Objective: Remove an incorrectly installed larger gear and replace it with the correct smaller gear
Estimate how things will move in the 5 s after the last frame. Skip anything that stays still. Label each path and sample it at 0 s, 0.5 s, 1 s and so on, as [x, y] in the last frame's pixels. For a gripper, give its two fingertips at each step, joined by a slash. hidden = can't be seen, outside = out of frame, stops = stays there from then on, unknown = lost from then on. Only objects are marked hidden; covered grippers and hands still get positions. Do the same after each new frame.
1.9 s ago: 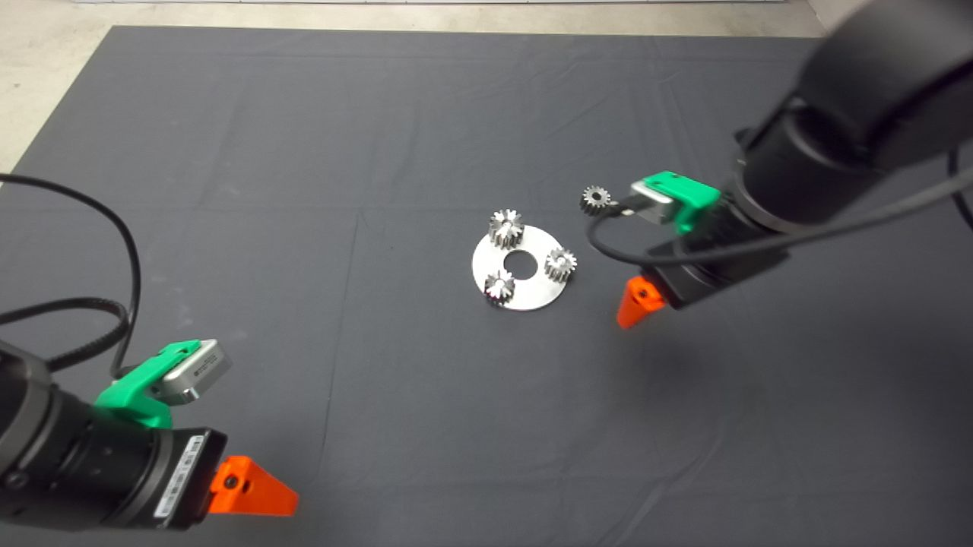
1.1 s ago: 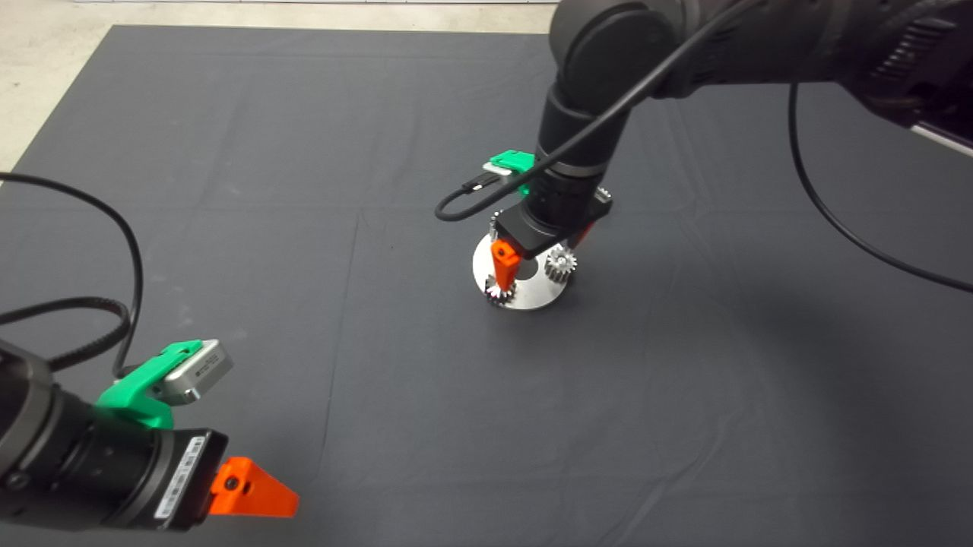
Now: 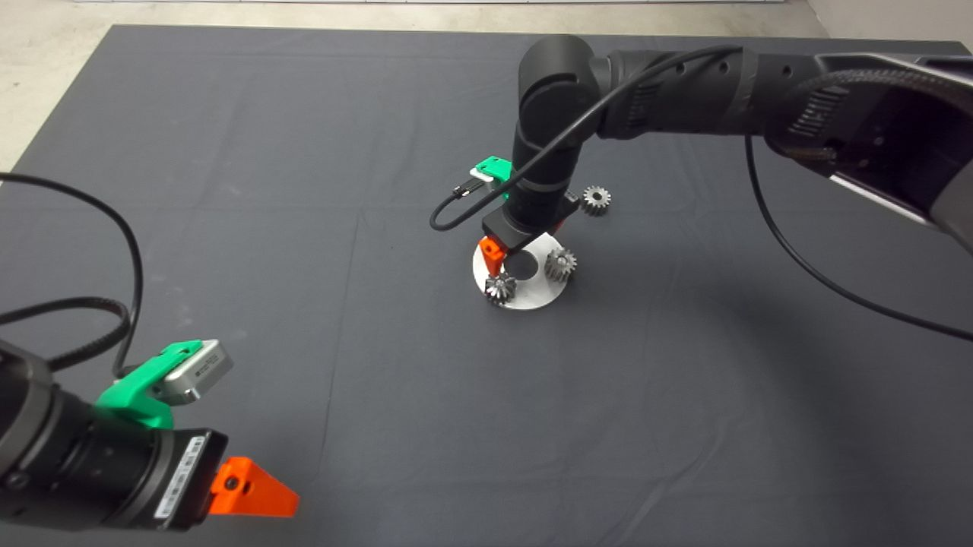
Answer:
robot's right gripper: [497, 271]/[547, 236] [499, 262]/[550, 230] [503, 256]/[554, 225] [505, 252]/[557, 222] [491, 247]/[542, 219] [478, 242]/[528, 216] [479, 243]/[528, 215] [481, 243]/[528, 214] [485, 240]/[526, 215] [490, 246]/[526, 223] [496, 245]/[527, 225]

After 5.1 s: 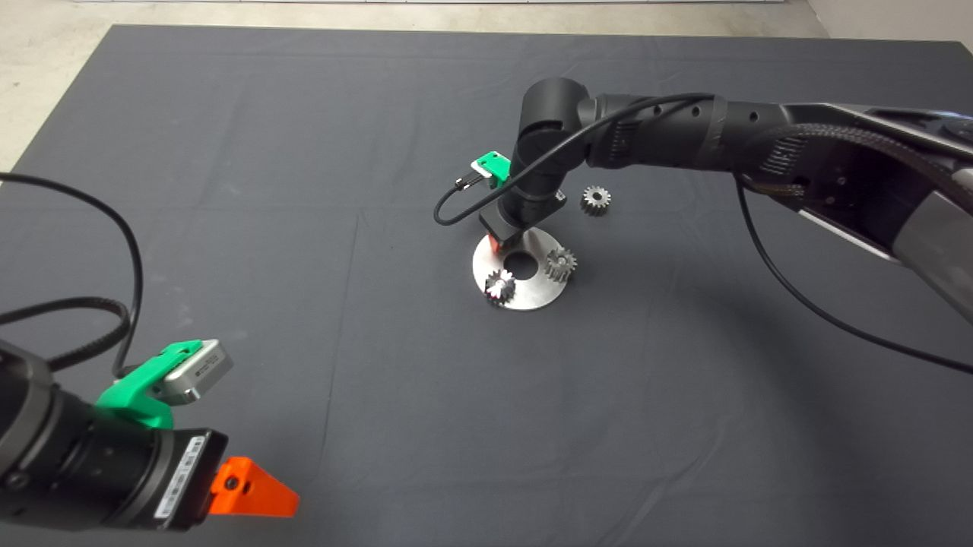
large silver gear: [506, 229] [506, 229] [506, 229] [506, 229] [506, 229] [507, 222] [508, 200] [516, 204] [563, 216] [620, 227] [645, 246]
robot's right gripper: [496, 245]/[527, 226] [498, 244]/[524, 227] [499, 243]/[522, 229] [500, 243]/[521, 229] [499, 245]/[520, 231] [499, 241]/[520, 228] [501, 214]/[522, 199] [510, 216]/[531, 198] [586, 221]/[608, 205] [622, 239]/[644, 224] [642, 256]/[666, 242]

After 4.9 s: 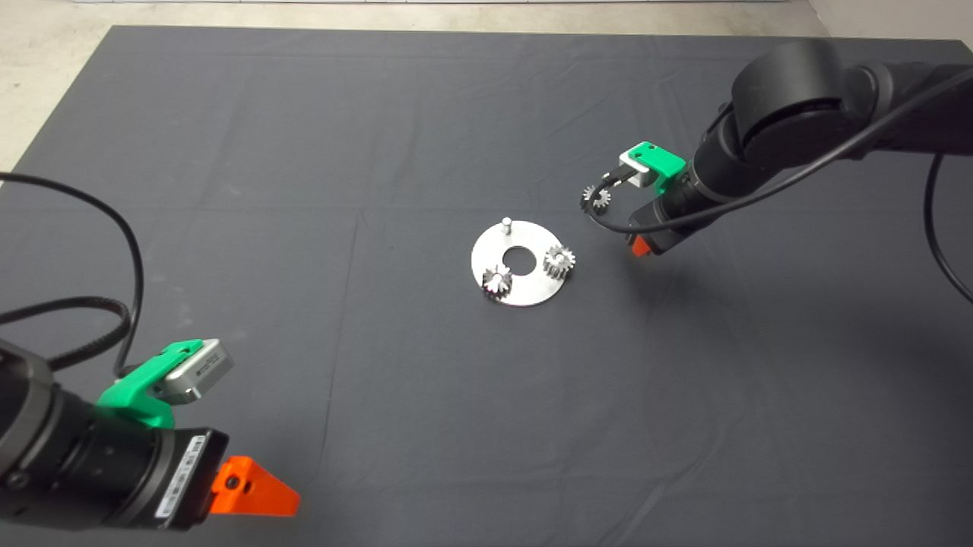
large silver gear: [642, 239] [656, 267] [654, 286] [651, 302] stops
robot's right gripper: [642, 250]/[666, 236] [657, 278]/[681, 264] [654, 303]/[677, 289] [649, 317]/[672, 303] [647, 312]/[669, 298] [646, 309]/[669, 295] [647, 309]/[671, 295] [644, 309]/[675, 292] [642, 287]/[680, 267] [630, 253]/[676, 233] [600, 233]/[652, 215]

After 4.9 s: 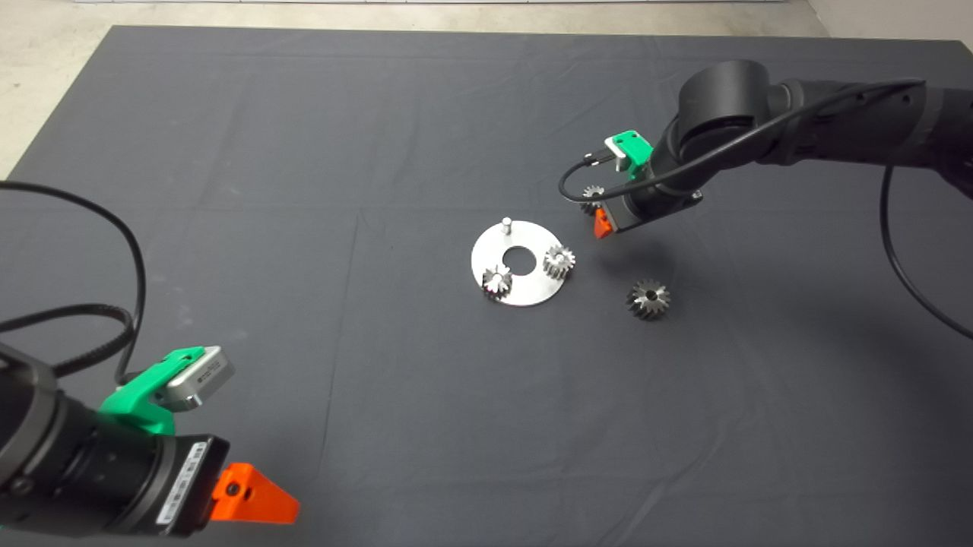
robot's right gripper: [607, 233]/[658, 215] [600, 232]/[653, 215] [607, 222]/[662, 212] [597, 207]/[650, 203] [593, 203]/[644, 198] [592, 218]/[640, 206] [585, 224]/[631, 213] [559, 224]/[603, 211] [562, 220]/[606, 206] [568, 208]/[612, 195] [562, 202]/[604, 190]

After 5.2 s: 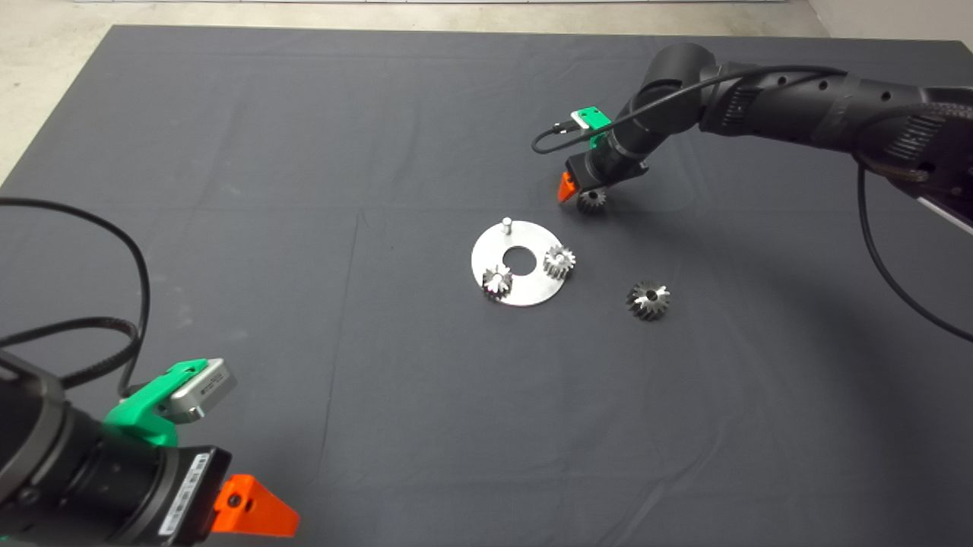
robot's right gripper: [564, 197]/[605, 186] [569, 195]/[607, 185] [571, 196]/[606, 186] [575, 199]/[611, 188] [577, 198]/[610, 189] [578, 198]/[609, 189] stops

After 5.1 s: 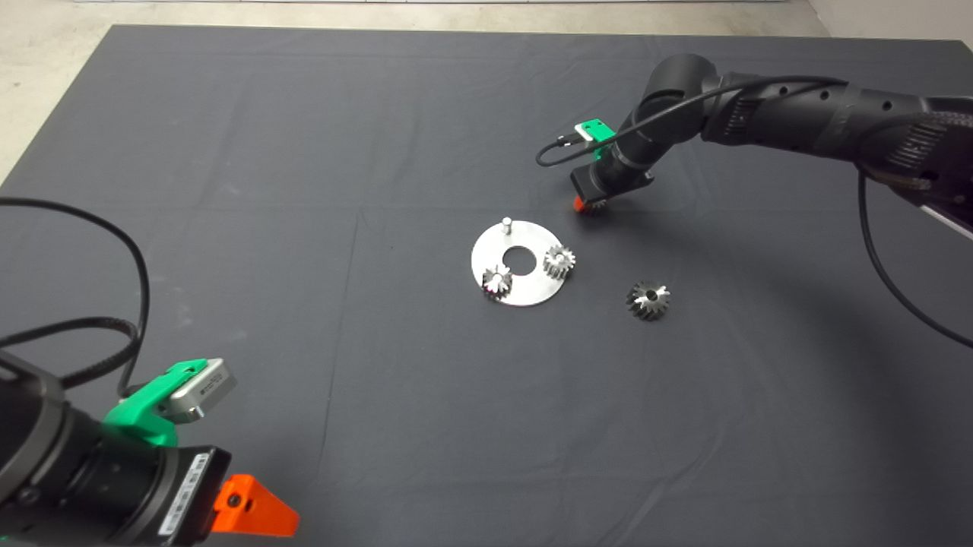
small silver gear: [591, 201] [565, 196] [543, 195] [531, 202] [519, 209] stops
robot's right gripper: [580, 206]/[600, 200] [552, 184]/[572, 177] [528, 199]/[548, 190] [522, 210]/[542, 199] [515, 214]/[534, 203] [502, 217]/[521, 205] stops

